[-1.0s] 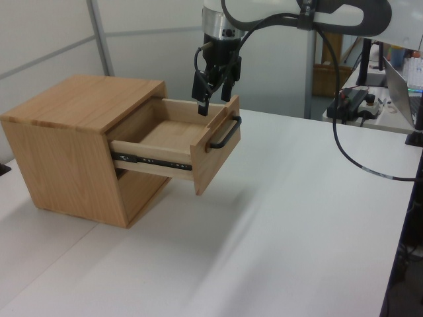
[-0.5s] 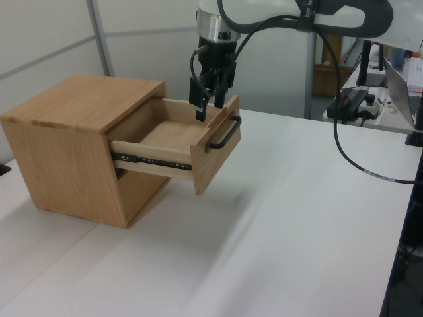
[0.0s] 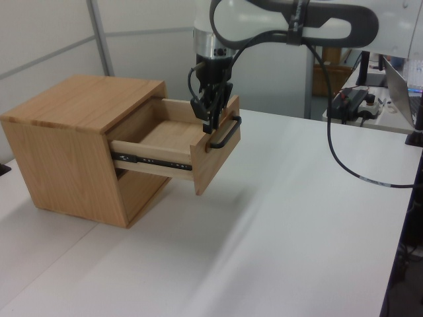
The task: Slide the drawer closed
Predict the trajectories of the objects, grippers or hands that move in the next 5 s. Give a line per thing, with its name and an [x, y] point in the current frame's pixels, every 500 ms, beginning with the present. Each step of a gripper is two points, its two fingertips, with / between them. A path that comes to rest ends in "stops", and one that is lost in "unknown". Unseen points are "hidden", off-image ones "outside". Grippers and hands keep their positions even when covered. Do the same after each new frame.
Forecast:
wooden drawer with black handle: [181, 141] [181, 141] [179, 141] [165, 139] [129, 133] [106, 130] [102, 129] stops
gripper: [214, 128]/[208, 132] [223, 136]/[223, 137] [223, 142]/[223, 142] [212, 140]/[212, 140] [172, 130]/[172, 130] [145, 125]/[145, 126] [130, 123]/[130, 123] [144, 114]/[144, 114] [184, 105]/[178, 108] [245, 98]/[228, 108] [258, 96]/[239, 112]

